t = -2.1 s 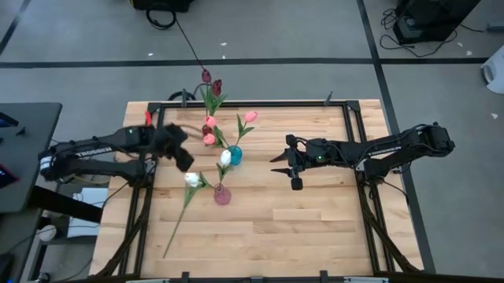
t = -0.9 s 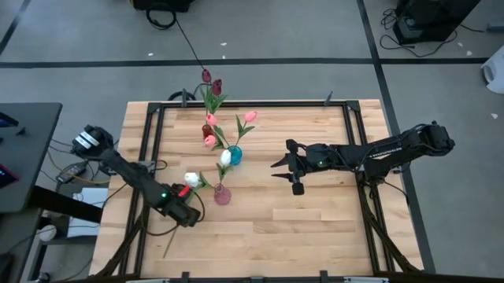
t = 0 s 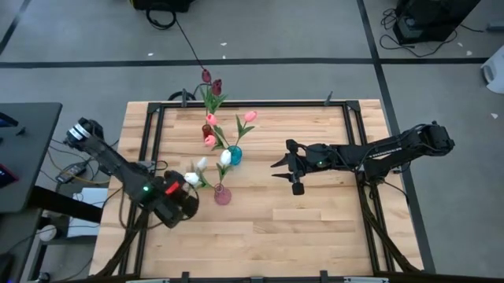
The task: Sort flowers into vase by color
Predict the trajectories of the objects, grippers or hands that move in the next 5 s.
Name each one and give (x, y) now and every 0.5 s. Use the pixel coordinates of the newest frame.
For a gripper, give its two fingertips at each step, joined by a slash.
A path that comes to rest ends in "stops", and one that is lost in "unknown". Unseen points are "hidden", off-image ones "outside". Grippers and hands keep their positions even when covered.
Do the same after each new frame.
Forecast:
white tulip with green stem: (191, 184) (194, 162) (191, 144) (220, 158) (237, 171) (228, 174) (225, 172) (228, 178) (230, 178) (234, 180) (234, 179)
robot's left gripper: (188, 195)/(188, 195) (192, 172)/(192, 172) (192, 152)/(192, 152) (216, 161)/(216, 161) (236, 172)/(236, 172) (226, 176)/(226, 176) (226, 176)/(226, 177) (221, 172)/(225, 180) (215, 169)/(219, 176) (216, 160)/(220, 169) (206, 152)/(210, 162)
robot's right gripper: (272, 176)/(271, 167) (272, 176)/(271, 168) (272, 176)/(271, 167) (271, 175)/(270, 166) (271, 176)/(270, 168) (271, 176)/(270, 168) (271, 176)/(270, 168) (271, 177)/(270, 168) (271, 177)/(270, 169) (259, 188)/(257, 179) (232, 186)/(230, 176)

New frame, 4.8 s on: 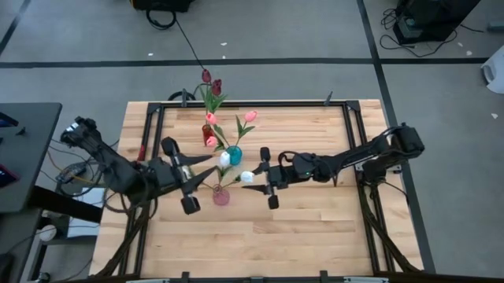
white tulip with green stem: (237, 182) (230, 175) (224, 175) stops
robot's left gripper: (212, 154)/(216, 165) (200, 150)/(203, 161) (194, 149)/(197, 160) (189, 156)/(189, 167) (185, 166)/(184, 176) (178, 153)/(178, 162) (176, 159)/(176, 162) (182, 173)/(182, 173) (190, 163)/(189, 163) (195, 159)/(195, 159) (195, 155)/(195, 155)
robot's right gripper: (243, 186)/(242, 177) (217, 177)/(217, 168) (211, 175)/(211, 165) (216, 163)/(216, 153) (271, 154)/(271, 146) (293, 150)/(293, 143) (317, 140)/(317, 134) (327, 133)/(328, 128) (320, 132)/(321, 130) stops

